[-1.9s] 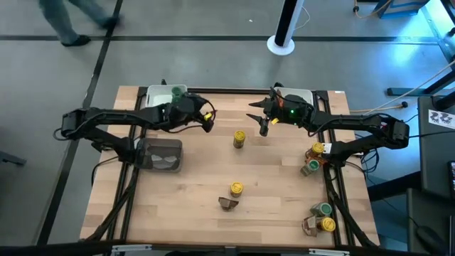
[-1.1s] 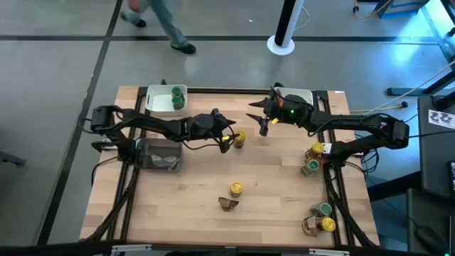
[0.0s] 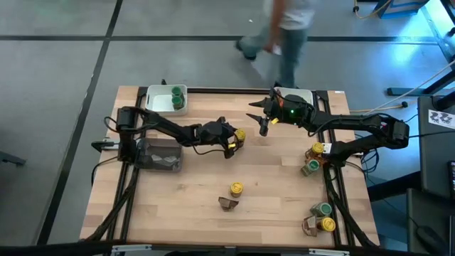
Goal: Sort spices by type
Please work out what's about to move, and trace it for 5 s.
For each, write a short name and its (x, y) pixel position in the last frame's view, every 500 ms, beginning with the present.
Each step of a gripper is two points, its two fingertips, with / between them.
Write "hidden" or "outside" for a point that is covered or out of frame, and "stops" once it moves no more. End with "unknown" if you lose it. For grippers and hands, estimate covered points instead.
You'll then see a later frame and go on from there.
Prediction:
yellow-lidded spice jar: (240, 139) (240, 139) (238, 137) (228, 134) (203, 127) (188, 132) (179, 138) (174, 142) (175, 146) (174, 149) (173, 150)
robot's left gripper: (240, 131)/(243, 142) (241, 131)/(244, 141) (241, 131)/(244, 140) (229, 125)/(233, 134) (203, 119)/(208, 127) (186, 125)/(193, 132) (178, 132)/(185, 139) (172, 134)/(179, 141) (175, 139)/(181, 146) (173, 143)/(180, 150) (172, 143)/(180, 152)

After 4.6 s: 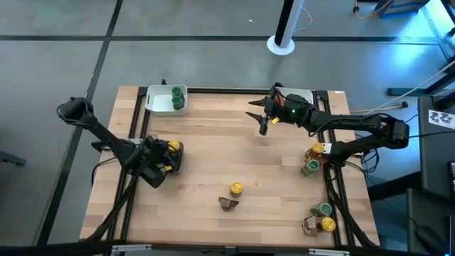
robot's left gripper: (174, 143)/(180, 150) (171, 142)/(179, 152) (177, 136)/(184, 146) (191, 117)/(197, 130) (200, 103)/(205, 116) (202, 101)/(208, 114) (203, 105)/(209, 118) stops
robot's right gripper: (246, 112)/(249, 103) (246, 112)/(249, 103) (246, 112)/(249, 103) (246, 113)/(249, 104) (254, 114)/(257, 105) (275, 131)/(279, 123) (298, 149)/(304, 141) (310, 157)/(316, 150) (317, 161)/(323, 155) (317, 159)/(319, 157) (315, 157)/(317, 155)

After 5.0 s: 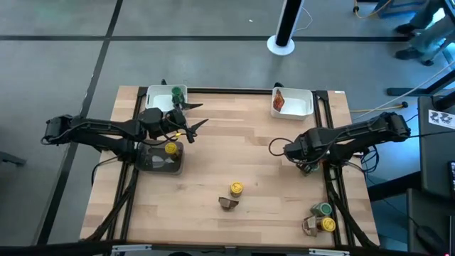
robot's right gripper: (315, 157)/(317, 155) (312, 154)/(312, 154) (301, 135)/(301, 135) (305, 113)/(305, 113) (304, 97)/(304, 97) (298, 97)/(298, 97) (289, 99)/(290, 99) (284, 98)/(289, 96) (275, 97)/(282, 92) (258, 121)/(262, 113) (241, 143)/(243, 134)

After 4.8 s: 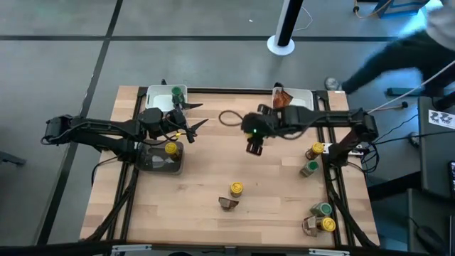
robot's right gripper: (248, 136)/(250, 127) (234, 150)/(235, 140) (227, 169)/(226, 159) (223, 185)/(221, 175) (226, 199)/(224, 189) (227, 204)/(225, 194) (228, 197)/(228, 196) (226, 192)/(226, 191) (225, 186)/(225, 186) (232, 168)/(232, 168) (257, 121)/(257, 120)

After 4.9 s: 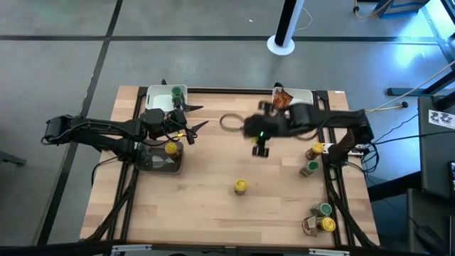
brown spice packet: hidden hidden hidden (296, 87) (292, 96) (291, 102) (292, 102) (295, 101) hidden (296, 99) (296, 99)
robot's left gripper: (204, 107)/(209, 121) (204, 107)/(208, 121) (204, 107)/(208, 121) (204, 107)/(208, 121) (204, 107)/(208, 121) (204, 107)/(208, 121) (203, 107)/(208, 121) (204, 107)/(208, 121) (204, 107)/(208, 121) (204, 109)/(209, 122) (218, 130)/(216, 145)
robot's right gripper: (251, 129)/(251, 129) (275, 95)/(275, 95) (294, 78)/(294, 78) (302, 81)/(302, 81) (294, 90)/(294, 90) (292, 97)/(292, 97) (291, 98)/(294, 96) (290, 96)/(302, 89) (267, 116)/(276, 104) (252, 149)/(255, 133) (256, 164)/(259, 148)

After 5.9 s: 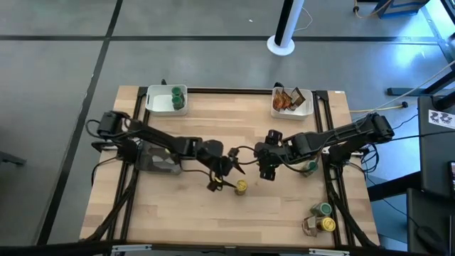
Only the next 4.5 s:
yellow-lidded spice jar: (240, 188) (240, 188) (240, 188) (241, 188) (241, 186) (230, 175) (212, 160) (184, 156) (173, 157) (171, 158)
robot's left gripper: (244, 176)/(237, 188) (248, 179)/(241, 191) (247, 181)/(239, 193) (248, 181)/(241, 193) (248, 184)/(242, 193) (241, 171)/(237, 181) (217, 154)/(217, 165) (182, 146)/(186, 157) (174, 149)/(178, 158) (172, 150)/(177, 159)
robot's right gripper: (258, 163)/(262, 147) (259, 162)/(263, 146) (259, 162)/(263, 145) (258, 161)/(262, 145) (258, 160)/(263, 144) (261, 160)/(264, 144) (261, 159)/(264, 142) (260, 160)/(264, 144) (260, 170)/(264, 154) (258, 181)/(261, 164)

